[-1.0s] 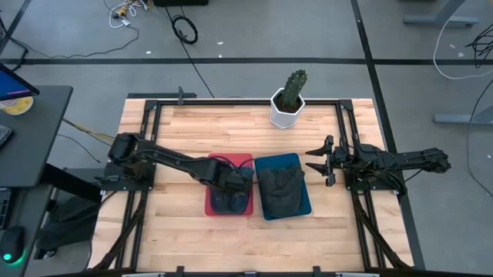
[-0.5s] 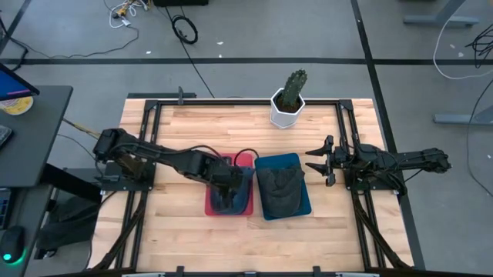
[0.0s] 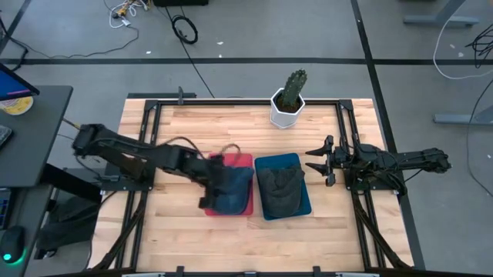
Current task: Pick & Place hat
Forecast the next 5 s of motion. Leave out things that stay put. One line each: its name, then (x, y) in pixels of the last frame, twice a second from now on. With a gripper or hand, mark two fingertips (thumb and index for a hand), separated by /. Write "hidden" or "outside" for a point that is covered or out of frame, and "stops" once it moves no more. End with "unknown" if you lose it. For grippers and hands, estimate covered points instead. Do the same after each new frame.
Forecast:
human hand: outside outside outside outside outside outside outside outside (4, 271)/(13, 249) (0, 247)/(6, 227) (0, 244)/(5, 223)
robot's left gripper: (230, 184)/(228, 193) (214, 167)/(213, 176) (199, 168)/(197, 176) stops

